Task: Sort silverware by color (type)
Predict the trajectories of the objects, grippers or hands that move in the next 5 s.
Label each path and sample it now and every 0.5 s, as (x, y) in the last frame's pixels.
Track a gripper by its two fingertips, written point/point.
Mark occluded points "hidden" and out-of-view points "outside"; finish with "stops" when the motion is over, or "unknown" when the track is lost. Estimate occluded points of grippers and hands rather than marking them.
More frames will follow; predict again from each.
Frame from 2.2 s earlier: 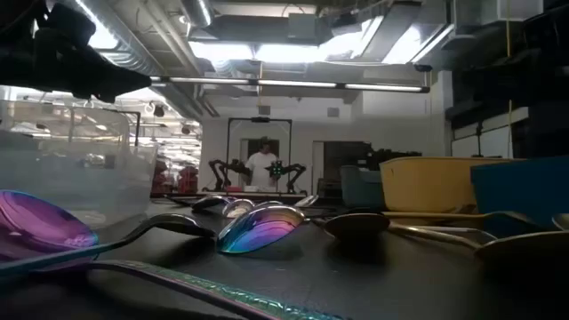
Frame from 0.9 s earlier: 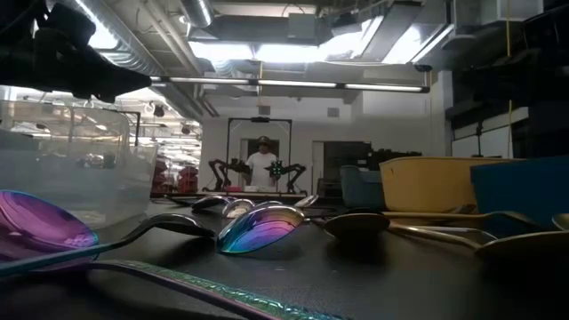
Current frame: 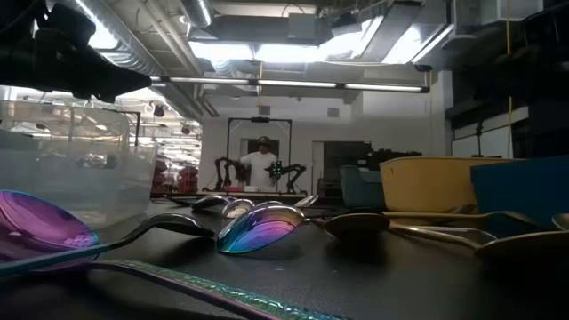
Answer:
robot's right gripper: (456, 69)/(456, 69) (452, 40)/(443, 52) (456, 20)/(440, 43) (423, 6)/(417, 26) (374, 43)/(376, 53) (335, 102)/(334, 108) (291, 125)/(289, 130) (285, 175)/(282, 175) (289, 207)/(285, 205) (288, 210)/(286, 209) (288, 210)/(288, 210)

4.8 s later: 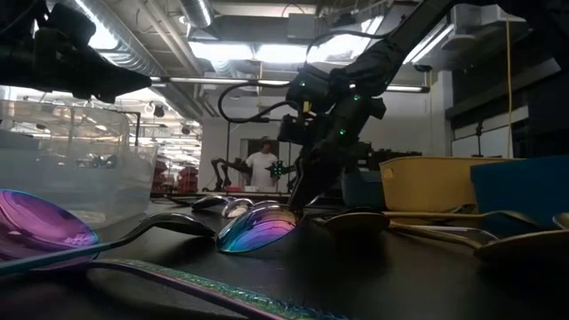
silver spoon: (276, 207) (275, 201) (285, 171) (325, 134) (361, 126) hidden hidden hidden hidden hidden hidden
robot's left gripper: (151, 83)/(150, 82) (151, 83)/(150, 82) (152, 50)/(151, 48) (150, 37)/(149, 35) (150, 36)/(149, 34) (150, 36)/(149, 34) (150, 20)/(149, 18) (194, 21)/(194, 19) (250, 24)/(251, 22) (244, 66)/(248, 63) (217, 130)/(221, 128)
robot's right gripper: (288, 210)/(287, 210) (289, 209)/(289, 209) (300, 170)/(300, 170) (329, 122)/(329, 122) (368, 137)/(368, 137) (379, 166)/(379, 166) (378, 182)/(378, 182) stops

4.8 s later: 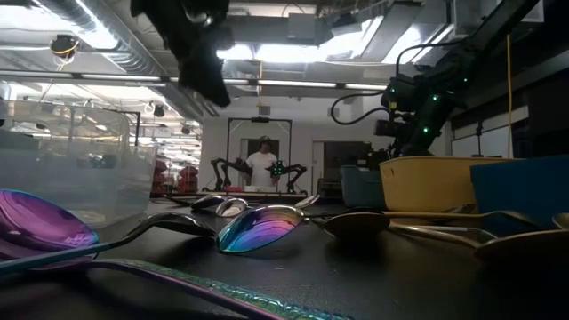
silver spoon: (190, 202) (190, 202) (190, 202) (190, 202) (192, 202) (194, 201) (211, 182) (277, 119) (322, 109) (358, 116) (378, 139)
robot's left gripper: (223, 108)/(227, 106) (216, 158)/(219, 157) (208, 189)/(211, 189) (205, 200)/(207, 201) (207, 201)/(208, 202) (208, 201)/(208, 201) (217, 183)/(217, 183) (294, 108)/(294, 108) (335, 63)/(335, 63) (360, 102)/(360, 102) (376, 150)/(377, 151)
robot's right gripper: (380, 184)/(379, 183) (380, 184)/(379, 183) (380, 184)/(379, 183) (380, 184)/(379, 183) (380, 184)/(379, 183) (380, 181)/(379, 180) (387, 148)/(386, 147) (387, 123)/(388, 123) (388, 103)/(388, 104) (397, 83)/(398, 84) (398, 84)/(399, 85)

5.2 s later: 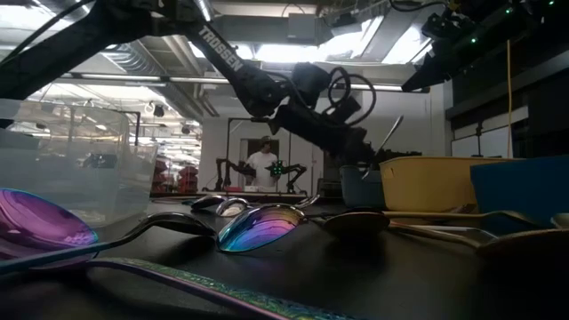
robot's left gripper: (375, 154)/(375, 154) (374, 155)/(374, 155) (371, 155)/(374, 156) (371, 147)/(375, 147) (361, 90)/(363, 89) (320, 43)/(321, 41) (281, 28)/(281, 24) (275, 48)/(274, 44) (277, 55)/(277, 48) (272, 37)/(273, 28) (272, 36)/(274, 27)
robot's right gripper: (398, 85)/(399, 86) (403, 92)/(404, 93) (403, 92)/(404, 93) (402, 90)/(402, 91) (399, 84)/(399, 86) (388, 55)/(385, 58) (404, 28)/(398, 33) outside outside outside outside

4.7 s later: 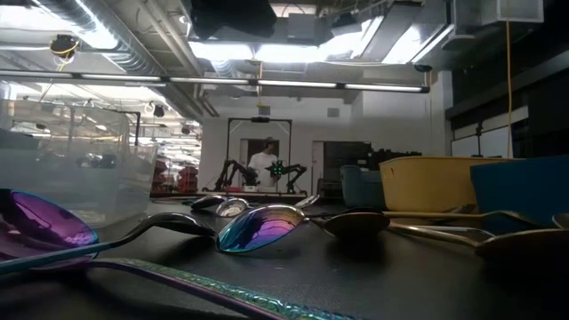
silver spoon: hidden hidden hidden hidden hidden hidden hidden hidden hidden (375, 84) (382, 129)
robot's left gripper: (272, 35)/(273, 26) (272, 36)/(274, 27) (272, 36)/(274, 27) (272, 36)/(274, 27) (272, 36)/(274, 27) (272, 36)/(274, 27) (272, 36)/(274, 27) (272, 36)/(274, 27) (272, 36)/(274, 27) (260, 50)/(260, 43) (259, 51)/(259, 44)
robot's right gripper: outside outside outside outside outside outside outside outside (408, 54)/(408, 54) (369, 93)/(369, 93) (370, 125)/(370, 125)

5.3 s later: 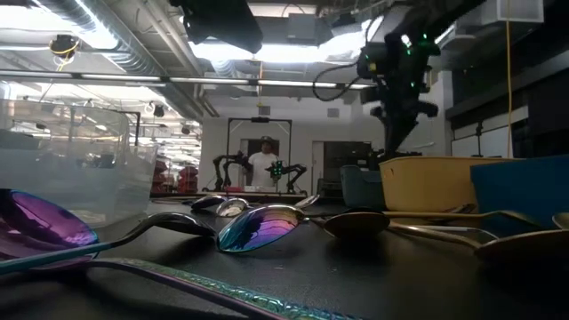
robot's left gripper: (259, 50)/(259, 44) (259, 50)/(260, 43) (260, 51)/(261, 44) (260, 51)/(262, 44) (294, 30)/(299, 21) (294, 64)/(306, 51) (250, 113)/(264, 107) (234, 141)/(248, 136) (240, 165)/(253, 158) (243, 167)/(256, 159) (264, 141)/(277, 131)
robot's right gripper: (383, 150)/(383, 150) (377, 174)/(377, 174) (373, 178)/(373, 178) (374, 179)/(372, 178) (370, 173)/(369, 172) (360, 158)/(360, 157) (362, 159)/(361, 158) (355, 119)/(354, 118) (350, 92)/(346, 92) (350, 74)/(345, 74) (342, 63)/(337, 64)

